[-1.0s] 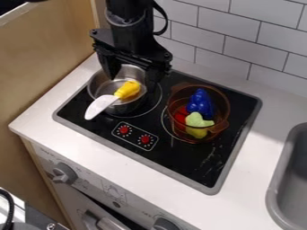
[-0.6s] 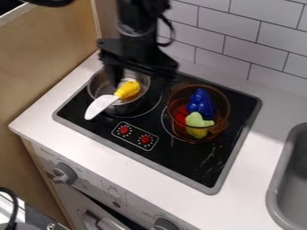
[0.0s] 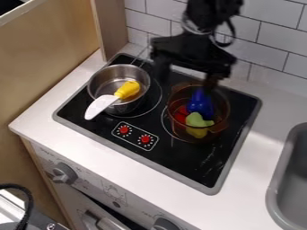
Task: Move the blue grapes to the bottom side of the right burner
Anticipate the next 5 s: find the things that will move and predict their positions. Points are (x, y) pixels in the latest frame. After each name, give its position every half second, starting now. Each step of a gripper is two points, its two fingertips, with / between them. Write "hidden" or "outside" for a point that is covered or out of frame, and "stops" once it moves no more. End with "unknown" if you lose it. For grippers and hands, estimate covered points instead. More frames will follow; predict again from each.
blue toy grapes: (201, 104) (201, 104) (201, 104) (202, 105) (205, 106) (206, 105) (200, 98) (182, 92) (156, 100) (142, 119) (143, 131)
black robot gripper: (161, 84)/(207, 95) (182, 94)/(227, 104) (182, 99)/(228, 110) (181, 105)/(227, 116) (185, 109)/(224, 119) (191, 106)/(217, 114) (185, 98)/(213, 106) (166, 94)/(195, 102) (140, 101)/(170, 112) (126, 121)/(156, 131) (126, 132)/(156, 143)

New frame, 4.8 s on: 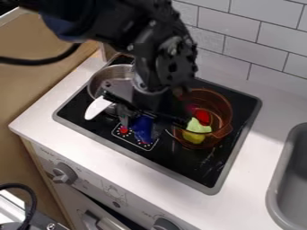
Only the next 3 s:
blue toy grapes: (142, 127) (144, 138) (146, 149) (148, 158) (150, 162) stops
black robot gripper: (125, 126)/(156, 138) (127, 139)/(157, 150) (128, 153)/(158, 163) (127, 166)/(164, 177) (125, 164)/(171, 178) (125, 141)/(174, 157) (125, 128)/(176, 144)

